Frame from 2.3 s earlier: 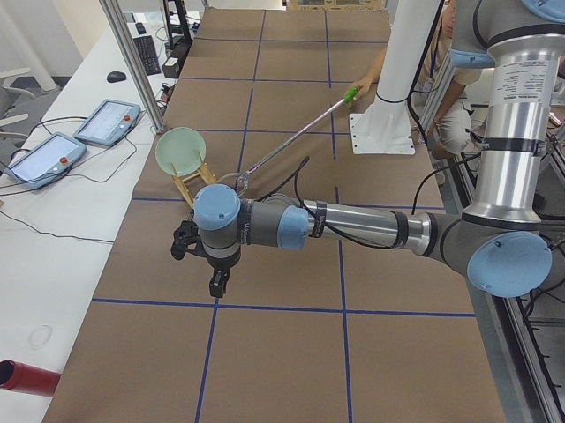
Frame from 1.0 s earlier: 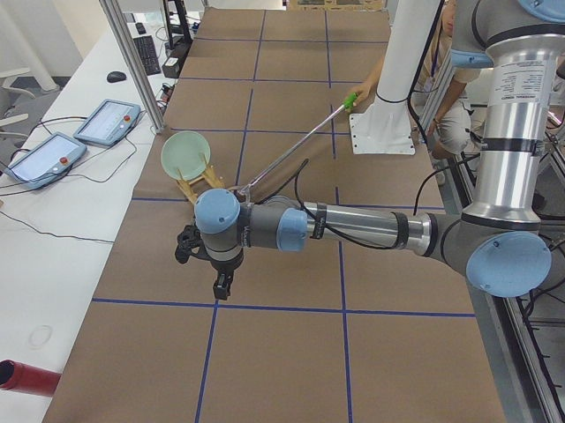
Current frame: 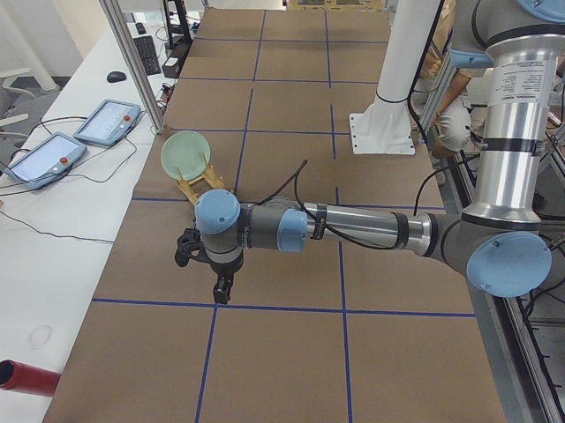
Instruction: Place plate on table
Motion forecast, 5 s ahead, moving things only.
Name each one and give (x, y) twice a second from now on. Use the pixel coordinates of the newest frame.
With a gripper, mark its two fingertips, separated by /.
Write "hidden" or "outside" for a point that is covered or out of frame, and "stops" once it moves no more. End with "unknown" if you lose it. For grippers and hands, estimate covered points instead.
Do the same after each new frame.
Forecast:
pale green plate: (185, 155) (185, 155) (185, 155) (185, 155) (185, 155) (185, 155) (185, 155) (185, 155) (180, 148) (198, 137) (222, 126)
robot gripper: (221, 303)/(223, 299) (214, 278)/(216, 274) (207, 253)/(209, 249) (193, 210)/(195, 205) (177, 163)/(180, 158) (177, 157)/(180, 152) (176, 153)/(179, 149) (176, 150)/(178, 147) (173, 141)/(175, 137) (193, 127)/(195, 123) (218, 111)/(221, 109)

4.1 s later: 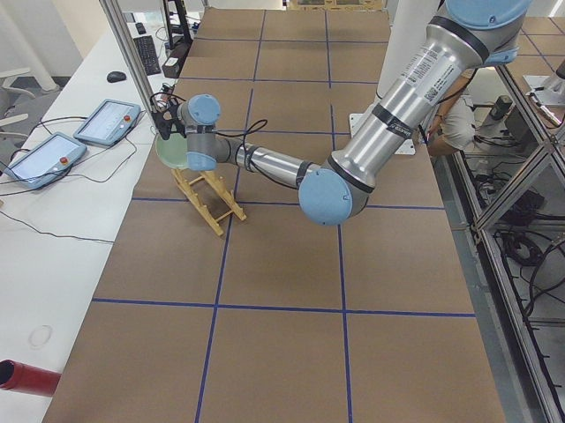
pale green plate: (179, 146) (203, 135) (227, 123) (260, 134) (284, 153) (289, 158) (293, 162) stops
robot gripper: (172, 138)/(175, 135) (198, 123)/(201, 120) (224, 108)/(226, 105) (253, 119)/(256, 116) (266, 138)/(268, 134) (251, 138)/(253, 134) (236, 138)/(238, 134) (239, 196)/(240, 192) (249, 279)/(250, 274) (254, 338)/(256, 333) (248, 328)/(249, 323)

